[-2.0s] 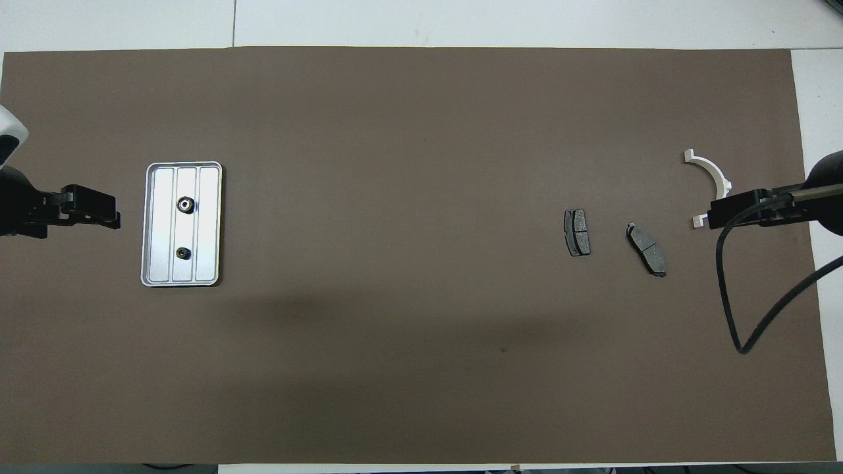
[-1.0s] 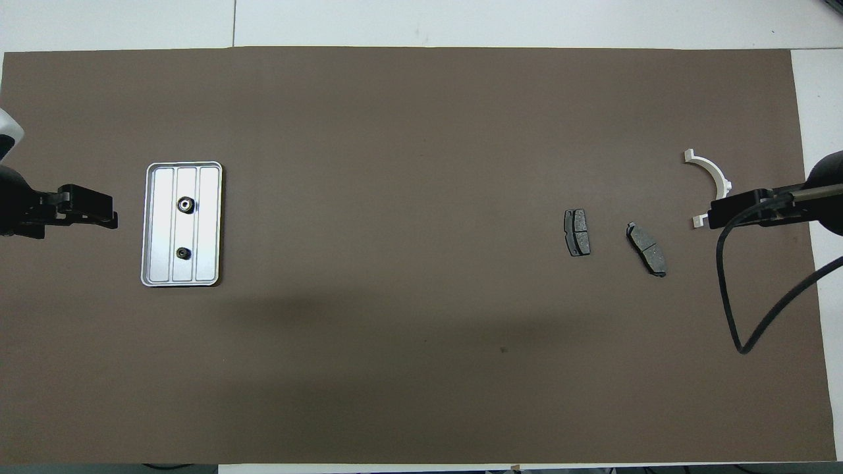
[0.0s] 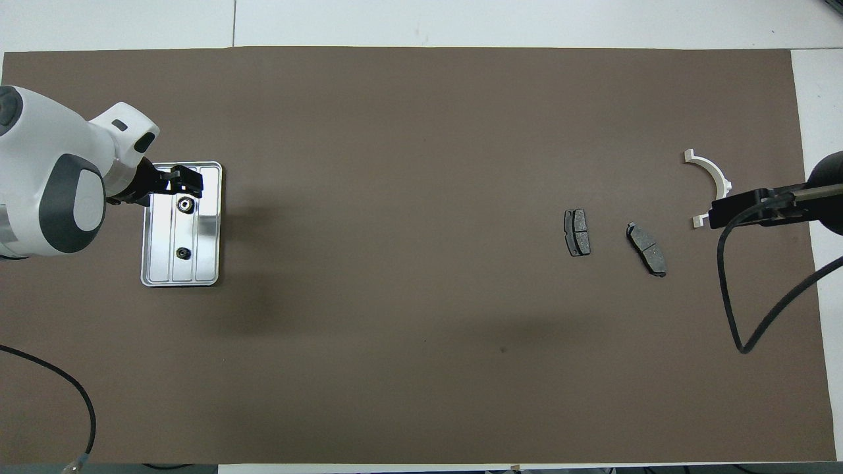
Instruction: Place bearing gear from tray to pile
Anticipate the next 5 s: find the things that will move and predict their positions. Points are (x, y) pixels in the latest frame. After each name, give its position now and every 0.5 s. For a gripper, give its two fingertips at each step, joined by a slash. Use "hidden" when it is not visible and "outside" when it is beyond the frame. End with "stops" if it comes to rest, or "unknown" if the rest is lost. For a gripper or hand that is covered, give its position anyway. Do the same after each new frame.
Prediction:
larger black bearing gear: (186, 204) (186, 204) (186, 204) (186, 204) hidden hidden hidden (362, 228) (362, 228) hidden hidden
robot's left gripper: (193, 196)/(146, 205) (191, 203)/(156, 211) (198, 202)/(166, 208) (191, 204)/(174, 207) (320, 192)/(304, 200) (371, 220)/(356, 228) (363, 216)/(329, 233) (235, 237)/(185, 244) (186, 245)/(146, 247) (193, 246)/(156, 248) (193, 250)/(164, 251)
robot's right gripper: (794, 213)/(717, 219) (798, 214)/(720, 219) (801, 217)/(723, 223) (801, 217)/(722, 223) (802, 217)/(723, 223) (802, 217)/(723, 223) (802, 218)/(723, 224) (699, 231)/(625, 224) (497, 239)/(442, 221) (413, 235)/(368, 214) (384, 236)/(340, 217)

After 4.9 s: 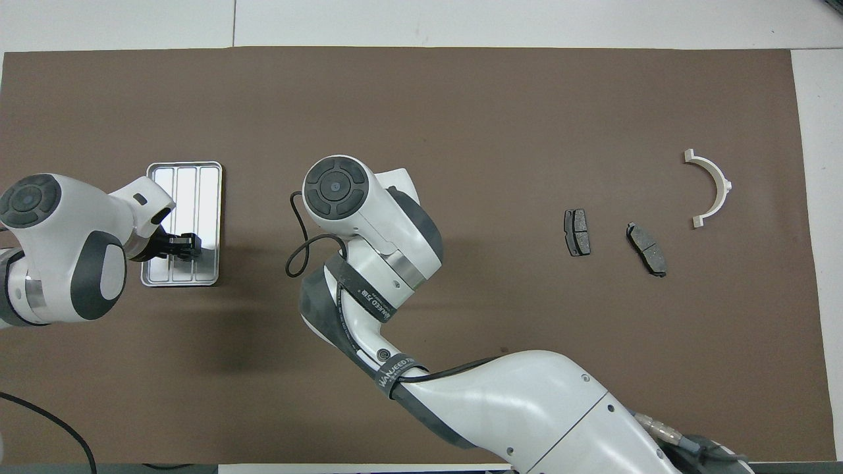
smaller black bearing gear: (183, 253) (183, 253) hidden hidden hidden hidden hidden hidden (370, 224) hidden hidden
robot's left gripper: (192, 249)/(163, 250) (191, 250)/(170, 251) (163, 244)/(151, 245) (151, 238)/(137, 240) (152, 238)/(139, 240) (237, 224)/(224, 228) (376, 213)/(365, 219) (375, 219)/(365, 224) (331, 190)/(290, 214) (173, 198)/(114, 216) (131, 217)/(68, 232)
robot's right gripper: (389, 234)/(346, 215) (385, 242)/(344, 226) (386, 240)/(348, 225) (371, 232)/(356, 226) (398, 223)/(382, 218) (579, 144)/(557, 146) (624, 135)/(605, 137) (614, 150)/(598, 152) (616, 152)/(587, 156) (544, 171)/(491, 168) (416, 235)/(369, 220)

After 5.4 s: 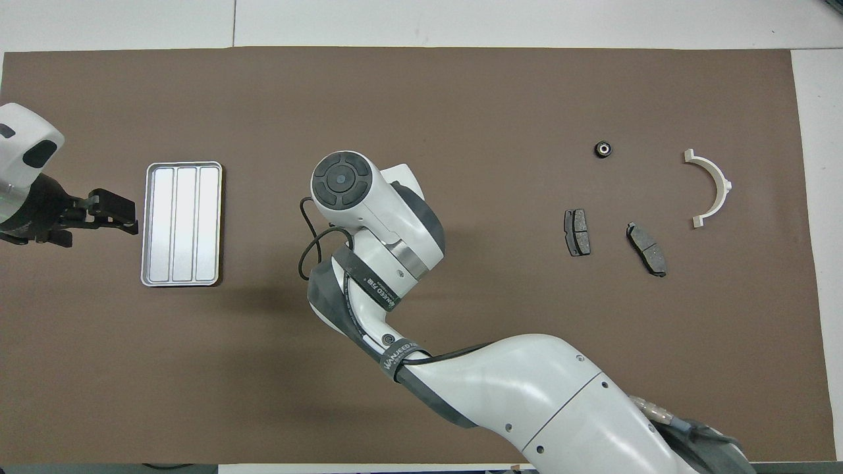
robot's left gripper: (130, 226)/(67, 238) (128, 239)/(64, 250) (128, 239)/(64, 249) (128, 239)/(64, 249) (137, 229)/(70, 236) (127, 220)/(57, 227) stops
robot's right gripper: (400, 234)/(356, 220) (398, 237)/(355, 224) (388, 233)/(362, 226) (381, 230)/(371, 227) (473, 178)/(462, 177) (564, 142)/(553, 144) (556, 161)/(546, 162) (558, 162)/(546, 164) (574, 157)/(530, 161) (586, 146)/(541, 151) (646, 130)/(594, 138)

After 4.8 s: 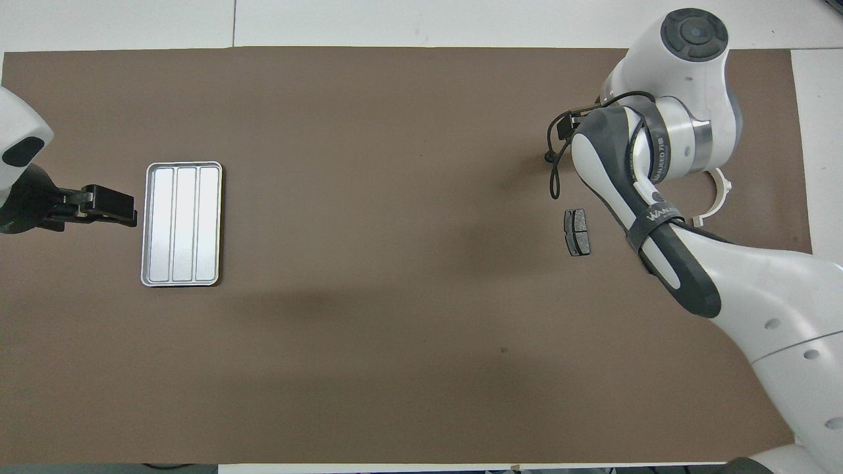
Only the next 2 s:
robot's right gripper: (615, 132)/(568, 139) (687, 140)/(628, 146) (769, 206)/(695, 211) (793, 244)/(716, 248) (799, 244)/(721, 247)

